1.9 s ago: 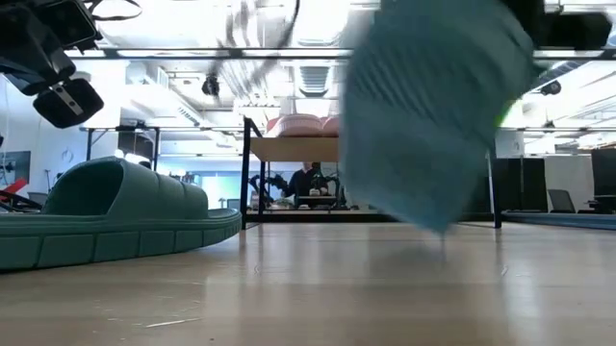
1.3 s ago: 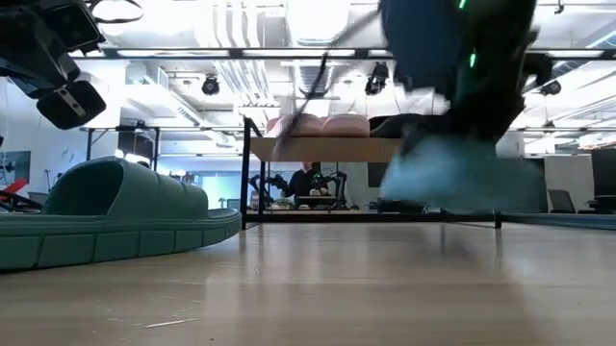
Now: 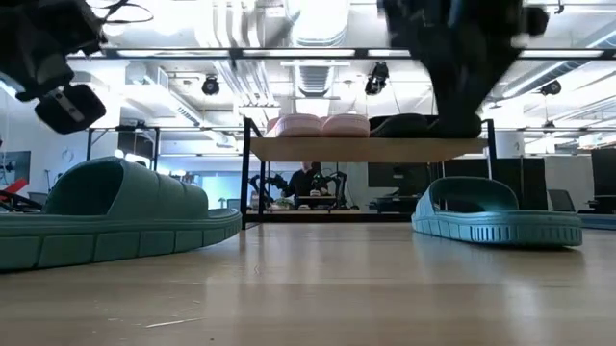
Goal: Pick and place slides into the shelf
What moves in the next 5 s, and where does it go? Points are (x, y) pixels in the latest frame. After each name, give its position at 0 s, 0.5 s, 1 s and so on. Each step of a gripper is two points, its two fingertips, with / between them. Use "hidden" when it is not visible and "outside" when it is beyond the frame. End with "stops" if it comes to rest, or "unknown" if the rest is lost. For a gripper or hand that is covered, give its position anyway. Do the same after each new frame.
teal slide sandal: (112, 218) (112, 218) (163, 218) (287, 215) (295, 215) stops
robot's left gripper: (27, 96)/(27, 96) (54, 139)/(54, 139) (139, 183)/(139, 183) (299, 166)/(299, 166) (161, 161)/(161, 161) (181, 228)/(181, 228) (221, 211)/(221, 211) (183, 185)/(183, 185) (220, 226)/(220, 226) (281, 196)/(281, 196) (162, 219)/(162, 219)
robot's right gripper: (449, 136)/(464, 126) (432, 37)/(432, 37) (448, 28)/(449, 28) (438, 27)/(439, 27) (371, 27)/(372, 28) (315, 63)/(316, 64) (377, 125)/(378, 126) (320, 83)/(322, 84) (339, 104)/(340, 105) (345, 93)/(347, 94) (378, 92)/(380, 93)

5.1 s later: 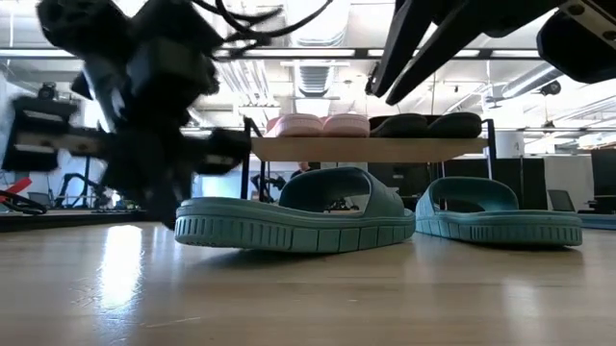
teal slide sandal: (493, 215) (493, 215) (493, 215) (493, 215) (493, 215) (493, 215) (493, 215) (471, 214) (431, 211) stops
teal slide sandal: (298, 214) (379, 214) (379, 214) (359, 213) (352, 212) (352, 211) (351, 210) (351, 210) (351, 210) (350, 210) (345, 210)
robot's left gripper: (175, 231)/(175, 231) (291, 242)/(291, 242) (146, 190)/(146, 190) (134, 122)/(134, 122) (128, 139)/(128, 139) (120, 157)/(120, 157) stops
robot's right gripper: (382, 98)/(384, 99) (380, 98)/(382, 99) (491, 184)/(493, 184) (380, 227)/(381, 228) (364, 217)/(365, 217) (367, 169)/(368, 169) (597, 195)/(598, 194) (533, 235)/(534, 235) (441, 203)/(442, 203) (392, 213)/(393, 213) (358, 226)/(358, 226)

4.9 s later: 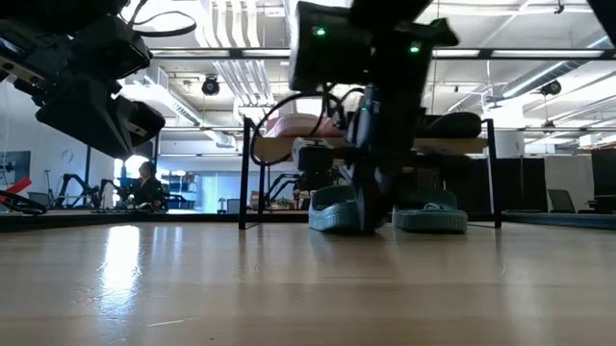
teal slide sandal: (429, 211) (429, 211) (429, 211) (429, 211) (429, 211) (429, 211) (429, 211) (429, 211) (424, 211) (414, 211) (405, 211)
robot's left gripper: (124, 155)/(124, 155) (124, 156)/(124, 156) (124, 156)/(124, 156) (124, 156)/(124, 156) (122, 156)/(122, 156) (124, 156)/(124, 156) (142, 160)/(142, 160) (142, 171)/(142, 171) (142, 174)/(142, 174) (138, 175)/(138, 175) (136, 174)/(136, 174)
robot's right gripper: (368, 232)/(369, 232) (351, 210)/(352, 210) (356, 184)/(356, 184) (474, 207)/(475, 207) (482, 184)/(483, 184) (492, 197)/(493, 197) (449, 199)/(450, 199) (449, 204)/(450, 204) (481, 210)/(481, 210) (472, 231)/(472, 231) (421, 209)/(421, 209)

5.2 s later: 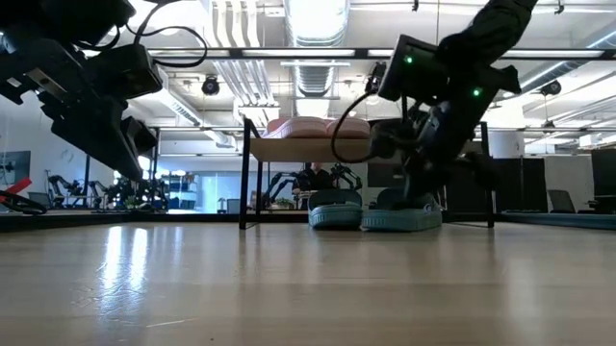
robot's left gripper: (136, 174)/(136, 174) (133, 174)/(133, 174) (133, 175)/(133, 175) (131, 177)/(131, 177) (130, 177)/(130, 177) (124, 175)/(124, 175) (124, 177)/(124, 177) (112, 195)/(112, 195) stops
robot's right gripper: (405, 199)/(405, 199) (393, 174)/(393, 175) (371, 186)/(373, 186) (392, 225)/(393, 225) (387, 196)/(387, 196) (387, 182)/(387, 182) (385, 212)/(385, 212) (411, 210)/(411, 210) (405, 200)/(405, 200) (401, 210)/(401, 210) (419, 220)/(419, 220)

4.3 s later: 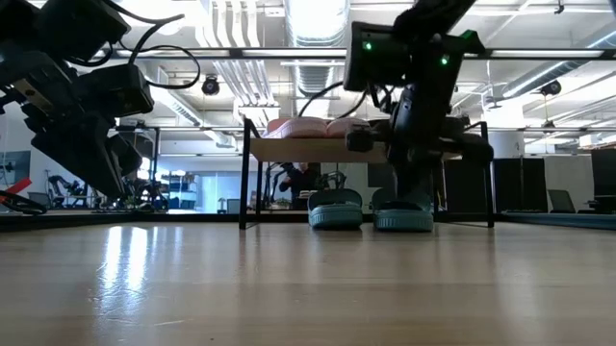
robot's left gripper: (115, 192)/(115, 192) (115, 192)/(115, 192) (115, 192)/(115, 192) (115, 192)/(115, 192) (120, 187)/(120, 187) (120, 188)/(120, 188) (127, 179)/(127, 179) (181, 69)/(181, 69) outside outside (222, 15)/(222, 15)
robot's right gripper: (398, 195)/(398, 195) (404, 222)/(404, 222) (415, 217)/(415, 217) (410, 189)/(410, 189) (431, 215)/(431, 215) (420, 220)/(420, 220) (390, 195)/(390, 195) (376, 59)/(376, 59) outside outside outside

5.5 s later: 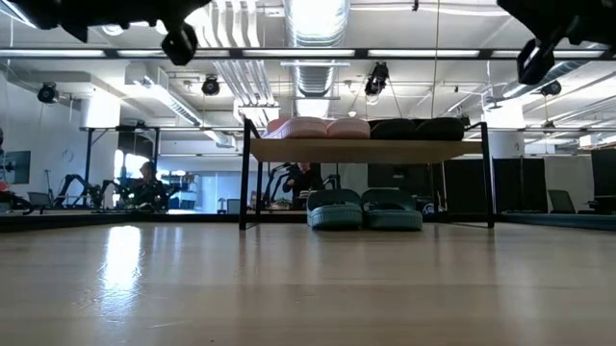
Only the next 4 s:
robot's left gripper: outside (189, 36)/(189, 36) (178, 88)/(178, 88) (180, 96)/(180, 96) (181, 102)/(181, 102) (182, 108)/(182, 108) (183, 115)/(183, 115) (183, 129)/(183, 129) (182, 152)/(182, 152)
robot's right gripper: outside (502, 22)/(502, 22) (508, 18)/(508, 18) (499, 60)/(499, 60) stops

